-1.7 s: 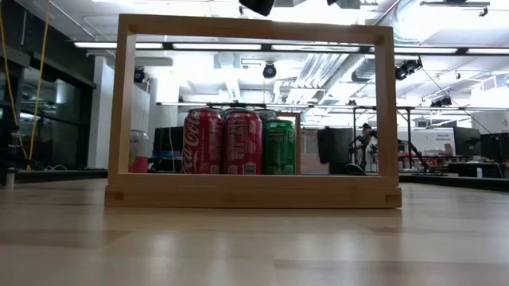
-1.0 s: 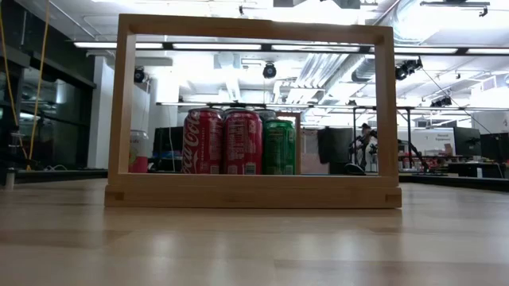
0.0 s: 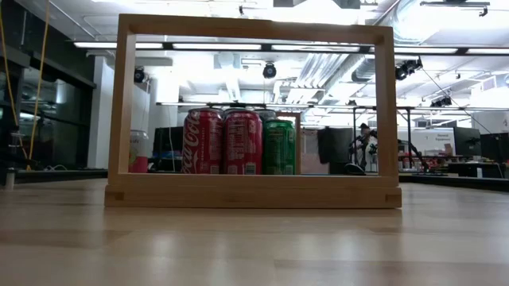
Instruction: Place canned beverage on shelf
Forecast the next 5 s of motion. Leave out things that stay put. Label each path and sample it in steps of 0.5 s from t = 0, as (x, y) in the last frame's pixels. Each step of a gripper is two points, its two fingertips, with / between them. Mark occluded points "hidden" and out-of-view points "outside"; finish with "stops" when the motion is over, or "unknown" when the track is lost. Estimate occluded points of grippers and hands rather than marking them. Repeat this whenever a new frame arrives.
red Coca-Cola can: hidden hidden (317, 15) (298, 8) (263, 2) (251, 0) (246, 1) (242, 2) (245, 3) (256, 3) (258, 3)
robot's left gripper: outside outside outside (207, 5)/outside outside outside outside outside outside outside outside
robot's right gripper: outside outside (317, 9)/(309, 47) outside/(287, 31) outside/(241, 1) outside outside outside/(258, 14) outside/(250, 13) outside/(248, 8) outside/(248, 3)

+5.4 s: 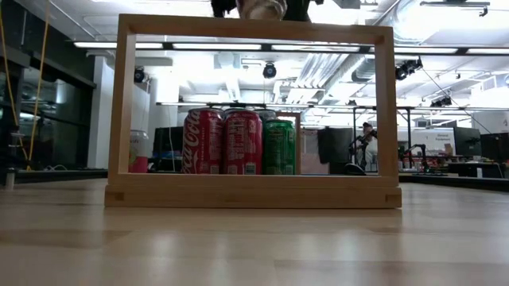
red Coca-Cola can: (262, 6) (307, 58) (313, 107) (293, 135) (282, 144) (282, 146) (286, 146) stops
robot's left gripper: outside outside (203, 13)/outside (202, 15)/outside (202, 15)/outside (202, 15)/outside (202, 16)/outside (203, 16)/outside (203, 17)/outside (203, 17)/outside (202, 22)/outside
robot's right gripper: outside/(251, 7) (315, 57)/(316, 83) (308, 107)/(313, 122) (284, 135)/(292, 147) (269, 149)/(279, 159) (270, 154)/(282, 167) (270, 151)/(282, 165) (279, 142)/(291, 155) (269, 125)/(282, 140) (256, 116)/(269, 128) (241, 87)/(254, 104)

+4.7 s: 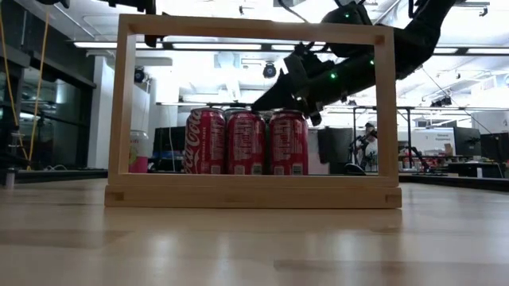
robot's left gripper: (202, 20)/outside (202, 21)/outside (199, 35)/outside (195, 56)/(203, 22) (195, 59)/(202, 24) (181, 2)/outside outside outside (136, 74)/(163, 68) (116, 113)/(146, 110) (127, 127)/(155, 126)
robot's right gripper: (252, 109)/(265, 123) (254, 65)/(264, 85) (338, 122)/(340, 126) (312, 144)/(313, 144) (300, 140)/(300, 140) (301, 55)/(301, 55) outside outside/(311, 1) outside/(312, 22) outside/(311, 31) outside/(311, 32)

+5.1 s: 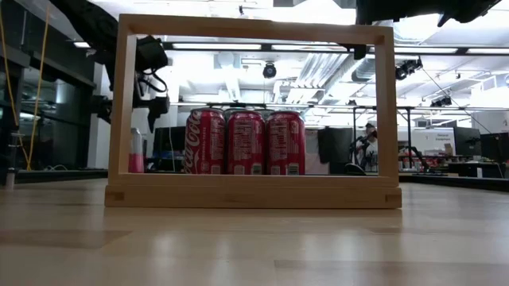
white and pink can: (130, 153) (130, 154) (131, 154) (133, 151) (136, 142) (146, 119) (186, 35) (203, 2) (207, 3) (201, 3) (200, 3)
robot's left gripper: (125, 129)/(153, 129) (130, 123)/(158, 121) (120, 120)/(148, 120) (120, 134)/(148, 136) (120, 143)/(148, 145) (138, 113)/(158, 111) (170, 15)/outside outside outside outside outside
robot's right gripper: outside/(311, 32) outside/(311, 33) outside/(313, 36) outside/(313, 36) outside/(312, 38) (306, 11)/(314, 50) (306, 11)/(314, 50) (306, 11)/(314, 51) outside outside outside

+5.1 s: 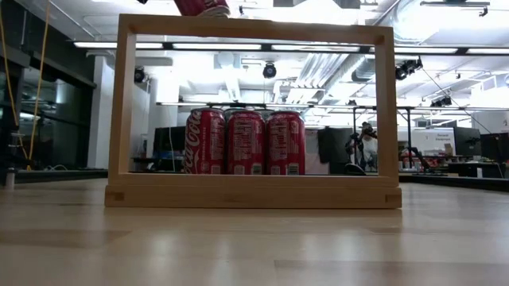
white and pink can: (200, 3) (200, 2) (200, 1) (200, 1) (200, 1) (200, 1) (200, 1) (200, 1) (197, 31) (194, 82) (196, 114)
robot's left gripper: outside outside outside outside outside outside outside outside outside (202, 76)/(204, 61) (200, 114)/(203, 111)

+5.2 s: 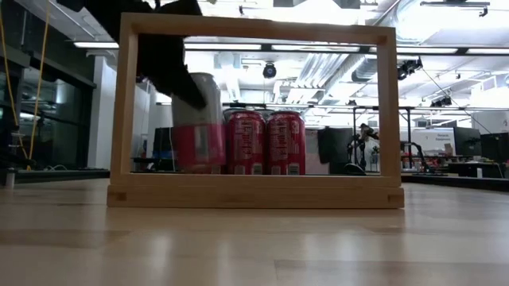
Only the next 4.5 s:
white and pink can: (198, 122) (196, 134) (204, 141) stops
robot's left gripper: (207, 109)/(208, 106) (205, 124)/(205, 119) (212, 134)/(213, 133) (213, 131)/(213, 127) (220, 90)/(216, 84) (182, 20)/outside outside outside outside (162, 2)/outside
robot's right gripper: outside outside outside outside outside outside outside outside (238, 91)/(243, 97) (223, 132)/(224, 132)

